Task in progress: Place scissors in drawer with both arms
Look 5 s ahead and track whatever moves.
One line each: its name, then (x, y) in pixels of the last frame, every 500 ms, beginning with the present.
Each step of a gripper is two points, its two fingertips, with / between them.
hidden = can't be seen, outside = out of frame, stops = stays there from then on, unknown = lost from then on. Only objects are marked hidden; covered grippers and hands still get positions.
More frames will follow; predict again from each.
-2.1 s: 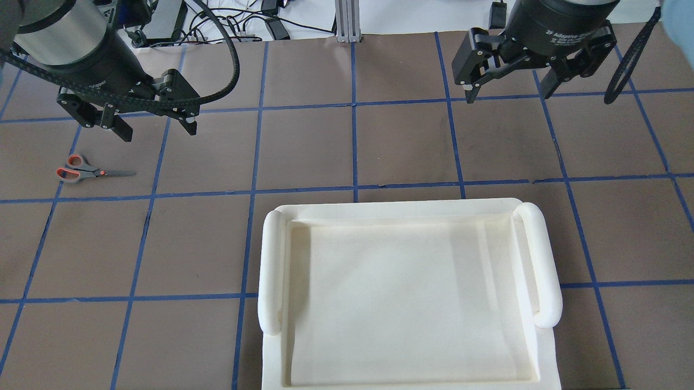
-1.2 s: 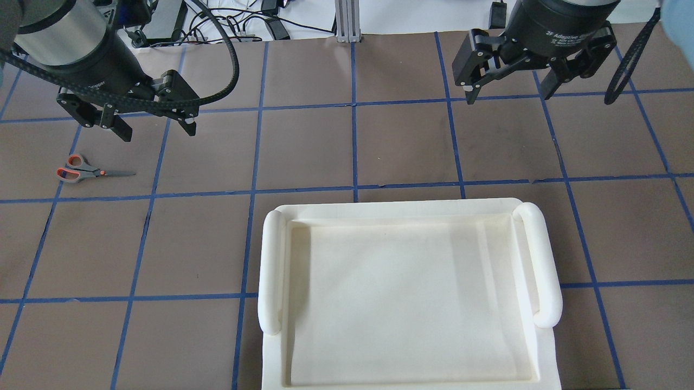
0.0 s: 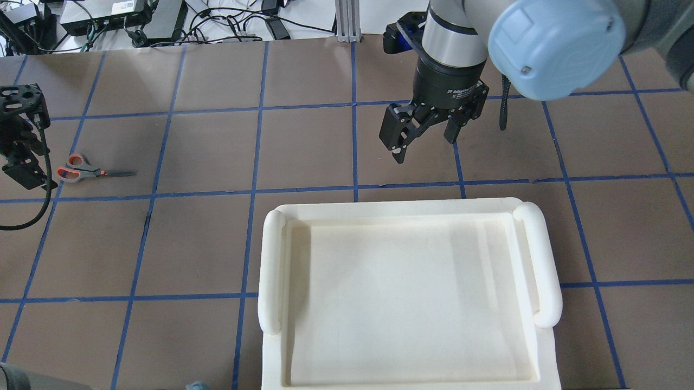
robot's left gripper: (47, 156)/(54, 188) (63, 161)/(51, 195) (75, 166)/(58, 197) (86, 157)/(72, 189) (91, 161)/(81, 192) (94, 164)/(85, 193) (97, 166)/(88, 193) (98, 172)/(94, 185) (97, 169)/(93, 180) (97, 166)/(93, 176) (101, 157)/(96, 168)
robot's right gripper: (400, 159)/(447, 141) (392, 188)/(420, 158) (391, 187)/(399, 151) (390, 196)/(385, 161) (387, 208)/(380, 174) (387, 213)/(380, 180) (387, 217)/(381, 185) (385, 218)/(380, 187) (385, 218)/(381, 187) (384, 214)/(381, 191) (380, 202)/(377, 181)

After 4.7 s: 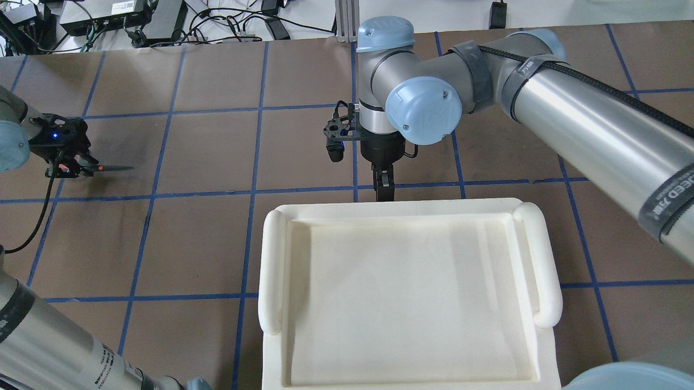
orange-handled scissors: (92, 166) (95, 161) (98, 157) stops
wooden drawer with white handle: hidden hidden (387, 237) (387, 223) (386, 213) (385, 205) (383, 197) (385, 192) stops
robot's right gripper: (382, 210)/(380, 187) (378, 196)/(376, 176) (377, 185)/(375, 165) (377, 176)/(375, 156) (378, 165)/(376, 146) (376, 157)/(374, 138) (374, 148)/(372, 131) (376, 142)/(374, 125) (377, 138)/(374, 121) (378, 133)/(375, 117) (384, 140)/(381, 122)

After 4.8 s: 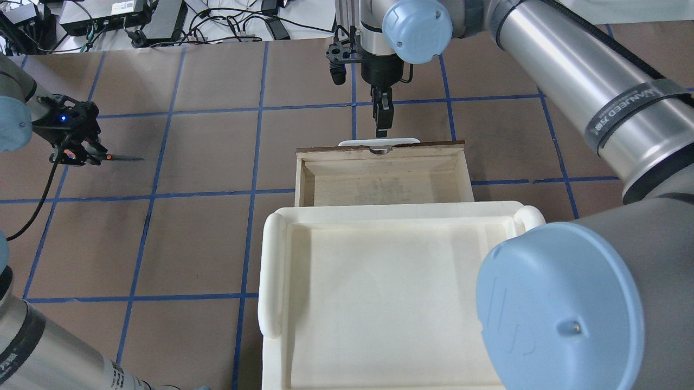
orange-handled scissors: (101, 155) (101, 154) (102, 154) (103, 153) (105, 150) (114, 148) (128, 144) (199, 149) (275, 155) (331, 163) (347, 173)
robot's left gripper: (105, 154)/(100, 165) (106, 153)/(101, 164) (107, 153)/(101, 164) (106, 152)/(100, 163) (108, 149)/(102, 160) (112, 147)/(106, 158) (128, 144)/(122, 156) (190, 139)/(186, 152) (277, 150)/(278, 163) (330, 158)/(332, 172) (354, 170)/(357, 183)
robot's right gripper: (383, 136)/(380, 118) (386, 146)/(383, 130) (385, 148)/(382, 131) (382, 142)/(379, 125) (380, 136)/(376, 118) (379, 133)/(375, 113) (394, 114)/(398, 81) (446, 107)/(469, 76) (506, 118)/(548, 96) (511, 108)/(572, 110) (470, 103)/(530, 107)

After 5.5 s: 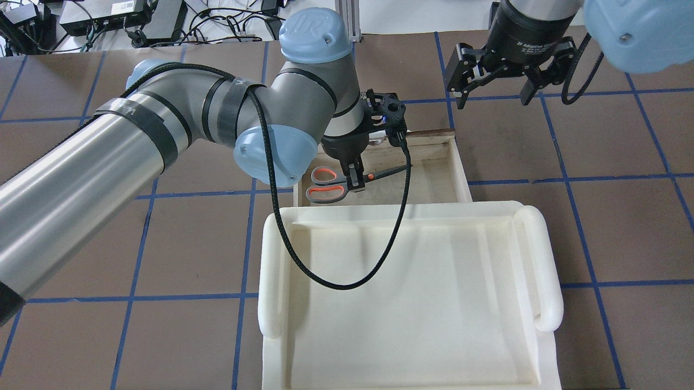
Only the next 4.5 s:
orange-handled scissors: (355, 181) (356, 183) (360, 187) (362, 191) stops
robot's left gripper: (357, 177)/(360, 190) (360, 184)/(362, 196) (362, 187)/(365, 200) (364, 190)/(366, 202) (363, 171)/(369, 200) (313, 122)/(324, 158) (224, 99)/(257, 132) (170, 119)/(227, 125) (157, 140)/(215, 136) (156, 142)/(214, 137)

